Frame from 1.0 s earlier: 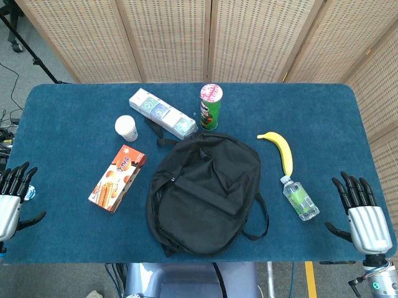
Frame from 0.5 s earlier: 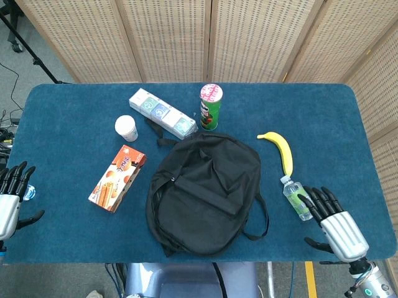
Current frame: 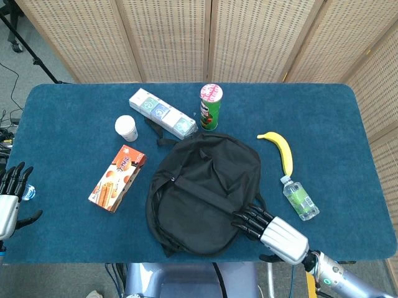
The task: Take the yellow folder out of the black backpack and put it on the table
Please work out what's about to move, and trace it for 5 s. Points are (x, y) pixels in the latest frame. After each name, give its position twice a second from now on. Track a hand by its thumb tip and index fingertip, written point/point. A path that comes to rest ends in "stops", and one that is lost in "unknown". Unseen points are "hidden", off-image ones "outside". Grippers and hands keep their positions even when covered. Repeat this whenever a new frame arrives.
left robot hand: (42, 211)/(33, 167) (38, 210)/(27, 166) (40, 211)/(30, 166) (55, 212)/(51, 169) (100, 214)/(113, 179) (131, 222)/(148, 194) (170, 225)/(187, 205) (194, 224)/(210, 205) (207, 222)/(222, 203) (211, 220)/(225, 203) (209, 219)/(221, 204)
right robot hand: (259, 256)/(231, 223) (236, 248)/(214, 224) (228, 233)/(218, 218) (227, 218)/(220, 204) (226, 191)/(224, 172) (229, 179)/(227, 162) (230, 179)/(226, 165) (234, 178)/(228, 165) (240, 178)/(233, 165) (246, 178)/(239, 165) (251, 178)/(243, 165)

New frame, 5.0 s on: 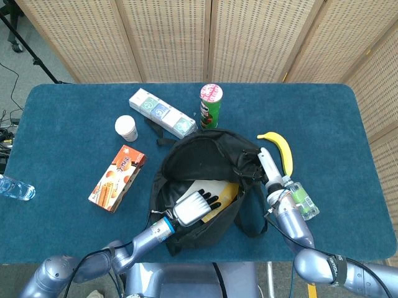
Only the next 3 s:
yellow and white folder: (208, 195) (202, 195) (170, 186) (118, 149) (87, 163) (93, 190) (96, 201)
left robot hand: (209, 219)/(221, 204) (203, 210)/(213, 201) (158, 194)/(169, 184) (103, 160)/(113, 150) (80, 169)/(86, 157) (70, 192)/(71, 157) (53, 207)/(47, 163)
right robot hand: (251, 178)/(243, 165) (259, 173)/(252, 160) (262, 176)/(256, 165) (259, 184)/(254, 171) (256, 195)/(250, 179) (278, 194)/(270, 178) (312, 197)/(309, 167)

